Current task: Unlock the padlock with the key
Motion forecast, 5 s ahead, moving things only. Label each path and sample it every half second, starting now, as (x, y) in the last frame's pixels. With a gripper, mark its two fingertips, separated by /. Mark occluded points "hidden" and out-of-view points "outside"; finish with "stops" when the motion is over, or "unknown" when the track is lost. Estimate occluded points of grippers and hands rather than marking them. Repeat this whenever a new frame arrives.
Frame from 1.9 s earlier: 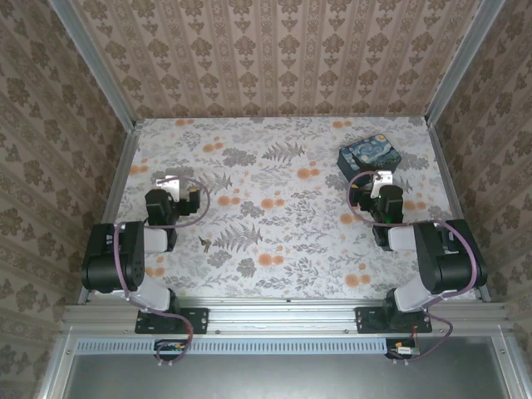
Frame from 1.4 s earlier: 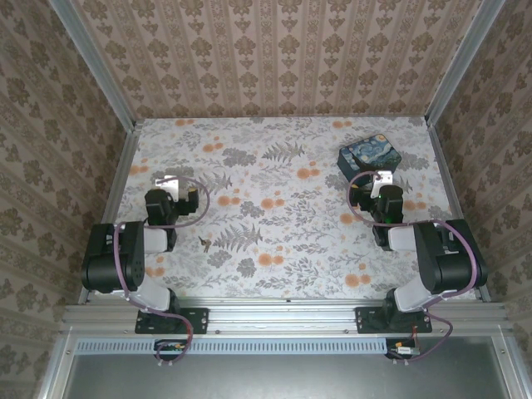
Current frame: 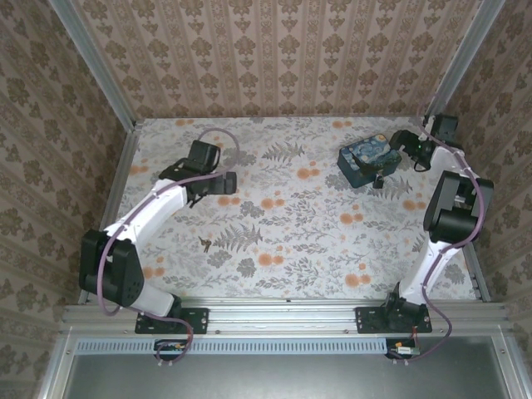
blue Starry Night tin box: (369, 160) (350, 165) (306, 185) (289, 192) stops
small black padlock: (378, 182) (364, 185) (314, 209) (295, 217) (294, 218) (294, 218) (294, 218) (294, 218) hidden hidden (294, 218)
small metal keys on a ring: (205, 244) (205, 244) (205, 244) (205, 244) (205, 244) (205, 244) (205, 245) hidden hidden (236, 210) (235, 211)
robot's left gripper: (201, 182)/(231, 181) (216, 178)/(246, 179) (221, 184)/(249, 183) (216, 201)/(242, 192) (188, 251)/(206, 241) (200, 239)/(209, 233) (201, 243)/(204, 241) (208, 232)/(208, 232) (225, 203)/(225, 203) (235, 204)/(235, 204) (235, 205)/(235, 205)
robot's right gripper: (395, 141)/(417, 153) (369, 141)/(388, 149) (314, 182)/(332, 187) (306, 182)/(328, 187) (303, 181)/(323, 183) (295, 187)/(314, 187) (291, 187)/(310, 186) (269, 202)/(286, 198) (238, 225)/(245, 218) (233, 216)/(237, 210) (233, 213)/(237, 208)

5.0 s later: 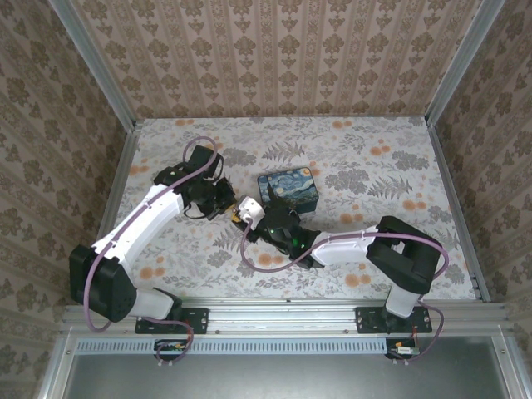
small metal keys on a ring: (235, 211) (236, 211) (237, 212) (247, 212) (273, 207) (275, 201) stops
robot's left gripper: (235, 205)/(235, 205) (237, 205)/(237, 205) (237, 205)/(237, 205) (230, 209)/(243, 197) (243, 193)/(254, 191) (269, 190)/(273, 190) (273, 196)/(276, 197) (273, 197)/(274, 197) (271, 196)/(273, 196) (270, 197)/(270, 198) (268, 202)/(269, 202)
robot's right gripper: (233, 213)/(237, 208) (235, 212)/(238, 208) (237, 210)/(238, 209) (245, 207)/(245, 206) (272, 208)/(272, 208) (280, 198)/(280, 197) (278, 195)/(278, 195) (275, 192)/(276, 192) (275, 194)/(275, 194) (272, 198)/(272, 198) (280, 200)/(284, 200)

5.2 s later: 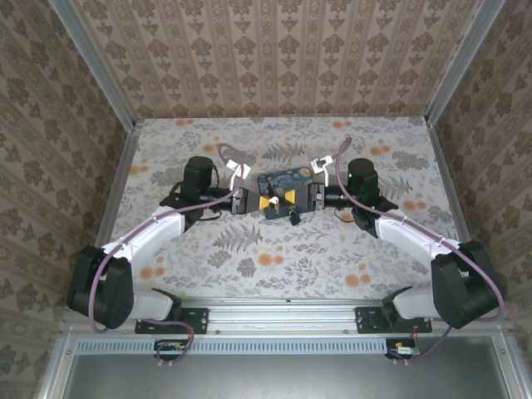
blue Starry Night tin box: (288, 193) (288, 193) (288, 193) (288, 193) (288, 193) (288, 193) (288, 193) (288, 193) (282, 192) (267, 196) (264, 196)
small black padlock: (294, 218) (294, 218) (294, 218) (294, 218) (294, 218) hidden hidden hidden hidden (275, 207) (274, 204)
small metal keys on a ring: (274, 202) (275, 204) (280, 204) (288, 202) (305, 201) (333, 199) (355, 198) (352, 198) (341, 208) (313, 217) (296, 208)
robot's left gripper: (269, 203)/(269, 203) (271, 206)/(271, 206) (271, 206)/(271, 206) (270, 205)/(270, 205) (270, 192)/(285, 198) (284, 231)/(305, 231) (292, 222)/(310, 218) (295, 220)/(302, 218) (286, 217)/(293, 214) (279, 213)/(284, 207) (281, 206)/(285, 199)
robot's right gripper: (286, 195)/(289, 194) (278, 198)/(280, 197) (276, 202)/(277, 202) (276, 202)/(276, 202) (329, 191)/(329, 191) (357, 197)/(357, 197) (359, 195)/(359, 195) (356, 197)/(356, 197) (345, 207)/(345, 207) (312, 219)/(312, 219) (302, 208)/(302, 208)

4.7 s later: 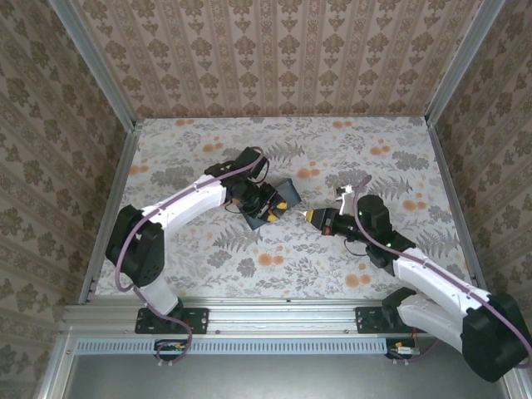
blue Starry Night tin box: (268, 202) (262, 193) (258, 192) (255, 192) (254, 192) (253, 191) stops
small black padlock: (277, 211) (272, 199) (268, 197) (265, 198) (265, 198) (264, 197) stops
small metal keys on a ring: (304, 214) (291, 204) (284, 202) (280, 202) (278, 202) (278, 202) (276, 200) stops
robot's left gripper: (280, 215)/(285, 209) (277, 203)/(280, 195) (272, 200)/(275, 192) (271, 201)/(273, 193) (270, 199)/(273, 192) (268, 199)/(270, 192) stops
robot's right gripper: (308, 213)/(308, 213) (296, 204)/(296, 204) (288, 200)/(288, 200) (284, 201)/(284, 201) (284, 201)/(284, 201) (284, 201)/(284, 201) (281, 199)/(281, 199) stops

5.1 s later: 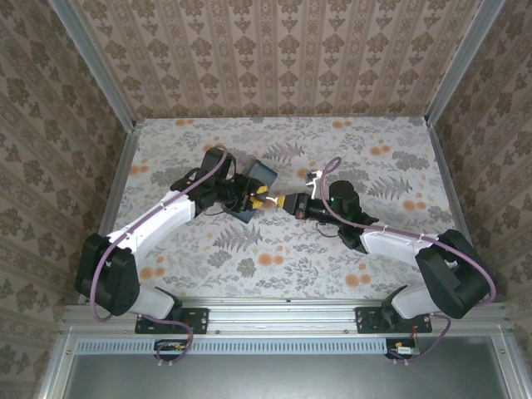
blue Starry Night tin box: (249, 190) (249, 190) (248, 191) (246, 191) (245, 190) (244, 190) (245, 189) (242, 188) (232, 189) (239, 188) (239, 194)
small black padlock: (259, 197) (258, 195) (258, 198) (257, 197) (255, 196) (255, 196) (257, 195) (253, 195) (240, 197) (241, 199) (240, 202)
small metal keys on a ring: (273, 200) (272, 200) (272, 199) (271, 200) (269, 200) (267, 200) (267, 202) (267, 203) (266, 208) (262, 217) (260, 215)
robot's left gripper: (265, 199)/(267, 191) (264, 198)/(266, 190) (263, 200)/(266, 192) (262, 200)/(265, 192) (261, 199)/(263, 191) (261, 199)/(263, 191) (261, 198)/(264, 190) (261, 197)/(263, 189) (244, 199)/(247, 191) (247, 202)/(250, 194) (246, 206)/(250, 199)
robot's right gripper: (278, 199)/(278, 199) (278, 199)/(278, 199) (277, 199)/(277, 199) (276, 198)/(276, 198) (273, 200)/(273, 200) (272, 200)/(272, 200) (269, 201)/(270, 201) (268, 201)/(268, 201) (269, 209)/(269, 209) (267, 219)/(267, 219) (265, 215)/(265, 215)

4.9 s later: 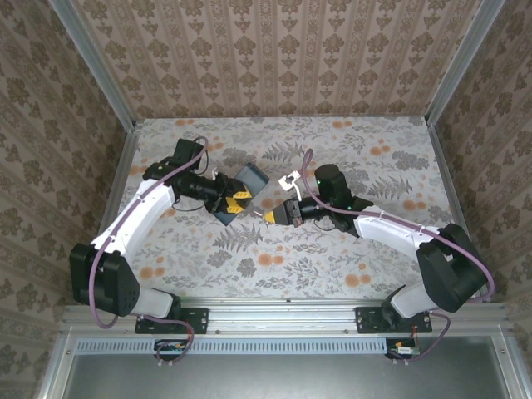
blue Starry Night tin box: (239, 194) (239, 194) (239, 195) (238, 194) (237, 193) (235, 195) (234, 196) (232, 196) (222, 201) (219, 204) (219, 204)
small black padlock: (240, 202) (241, 202) (241, 203) (241, 203) (241, 202) (239, 204) (239, 203) (238, 203) (229, 206) (226, 209) (225, 209)
small metal keys on a ring: (261, 216) (258, 212) (255, 208) (254, 208) (252, 208) (251, 208) (250, 207) (247, 206) (239, 211) stops
robot's left gripper: (247, 205)/(250, 197) (247, 206)/(250, 198) (248, 206)/(251, 198) (247, 205)/(251, 198) (247, 204)/(251, 197) (245, 208)/(249, 201) (245, 207)/(249, 199) (244, 205)/(247, 197) (233, 208)/(236, 201) (230, 213)/(234, 205) (231, 212)/(235, 205)
robot's right gripper: (265, 217)/(265, 217) (261, 210)/(261, 210) (260, 209)/(260, 209) (259, 208)/(259, 208) (256, 209)/(256, 209) (255, 206)/(255, 206) (253, 205)/(253, 205) (248, 200)/(248, 200) (261, 195)/(268, 190) (246, 216)/(251, 203) (240, 215)/(244, 204)

